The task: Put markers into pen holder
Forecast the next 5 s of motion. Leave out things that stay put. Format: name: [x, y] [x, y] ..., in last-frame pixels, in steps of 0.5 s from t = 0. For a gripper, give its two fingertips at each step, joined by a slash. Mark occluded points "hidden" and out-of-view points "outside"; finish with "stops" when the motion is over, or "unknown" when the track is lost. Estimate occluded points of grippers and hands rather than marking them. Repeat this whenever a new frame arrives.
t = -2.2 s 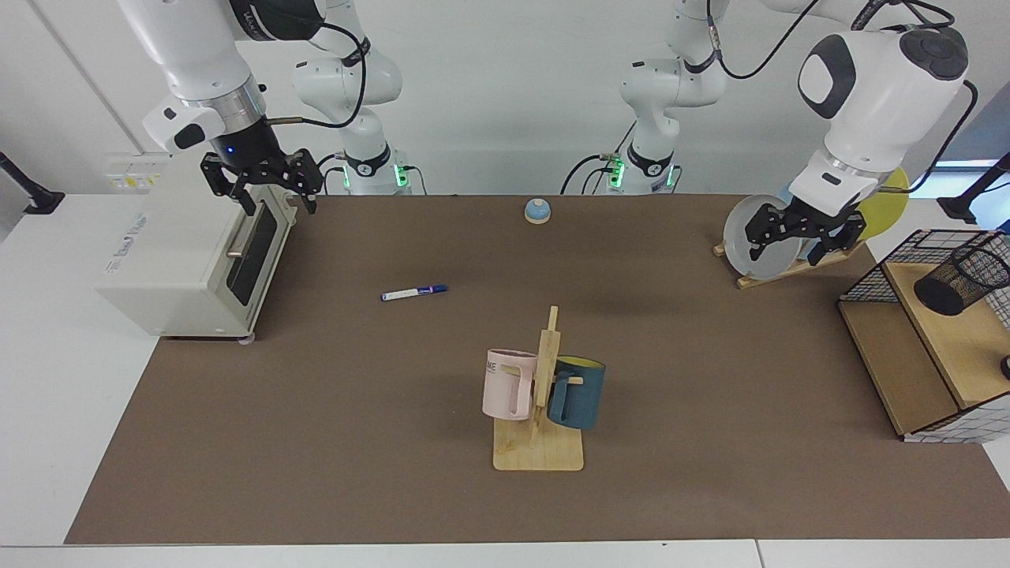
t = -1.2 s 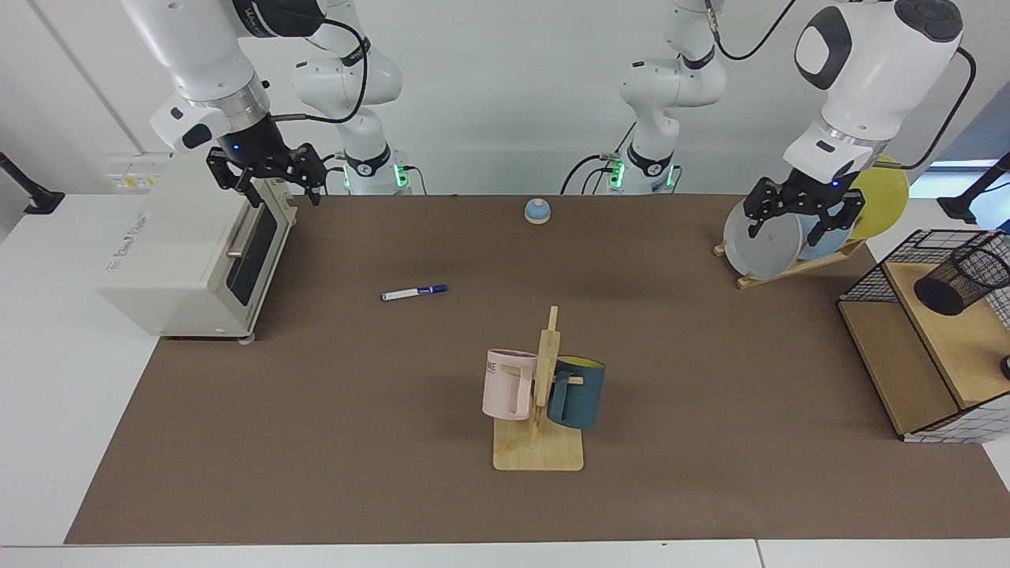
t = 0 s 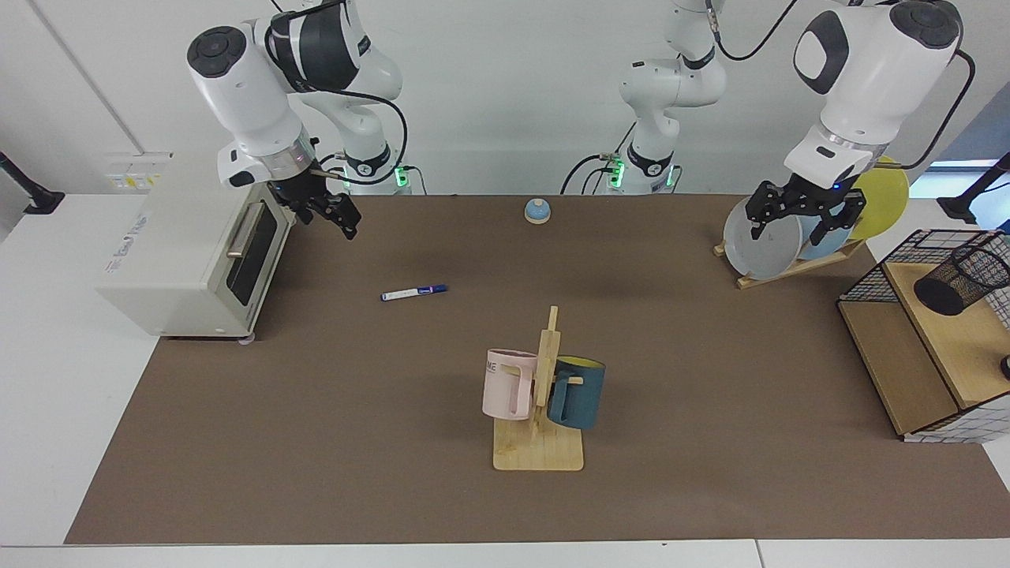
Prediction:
white marker with blue cap: [413, 292] [413, 292] [413, 292] [413, 292] [413, 292] [413, 292] [443, 283] [482, 271] [539, 259] [581, 250] [592, 239]
left gripper: [308, 224]/[350, 238] [383, 263]/[388, 275] [388, 289]/[383, 303] [389, 295]/[385, 312] [390, 298]/[387, 313] [390, 299]/[389, 309] [416, 290]/[417, 299] [451, 276]/[454, 287] [504, 267]/[507, 278] [546, 259]/[548, 270] [560, 249]/[561, 260]
right gripper: [754, 238]/[814, 246] [756, 238]/[816, 246] [756, 238]/[816, 246] [756, 238]/[816, 246] [756, 238]/[816, 246] [756, 238]/[816, 246] [755, 238]/[815, 246] [753, 238]/[813, 246] [712, 232]/[770, 248] [651, 220]/[695, 251] [625, 218]/[649, 255]

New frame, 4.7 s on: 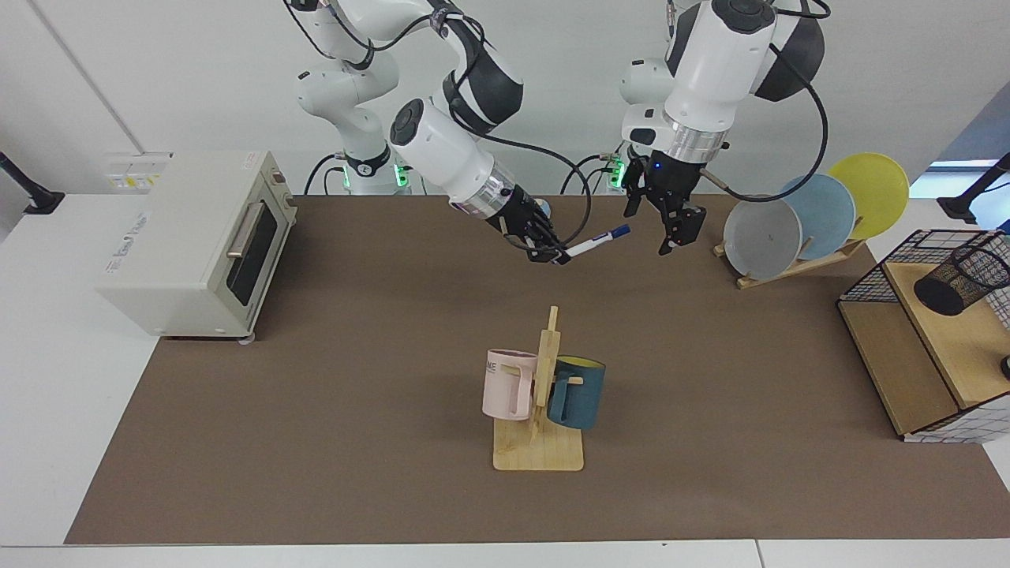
white marker with blue cap: [597, 241] [589, 237] [588, 238] [585, 238] [587, 238] [613, 248] [723, 264] [823, 256] [953, 237] [994, 248] [1008, 259]
left gripper: [563, 251]/[565, 262] [557, 248]/[559, 259] [556, 249]/[558, 259] [555, 249]/[557, 259] [552, 248]/[554, 260] [515, 258]/[521, 269] [426, 251]/[442, 266] [329, 244]/[376, 261] [265, 242]/[324, 247] [258, 218]/[318, 219] [261, 199]/[321, 199]
right gripper: [628, 216]/[663, 254] [622, 219]/[638, 256] [610, 221]/[622, 249] [603, 226]/[611, 244] [608, 228]/[611, 240] [641, 232]/[645, 245] [747, 240]/[753, 253] [848, 231]/[856, 242] [978, 211]/[984, 220] outside outside

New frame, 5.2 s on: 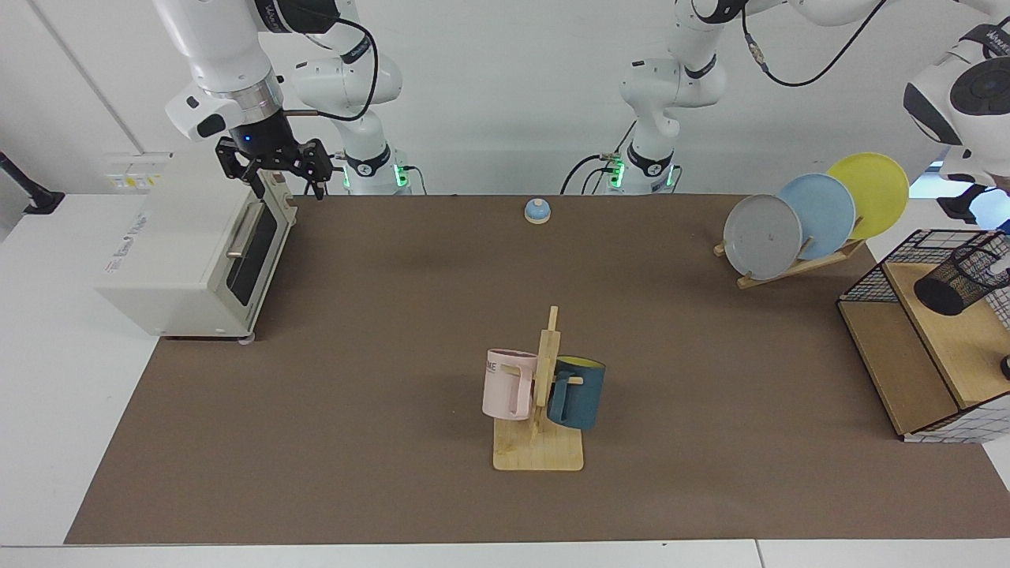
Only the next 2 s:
white marker with blue cap: [1007, 260] [978, 281] stops
right gripper: outside [981, 278]/[1002, 276] [872, 281]/[901, 271] [745, 270]/[806, 279] [743, 260]/[803, 265]

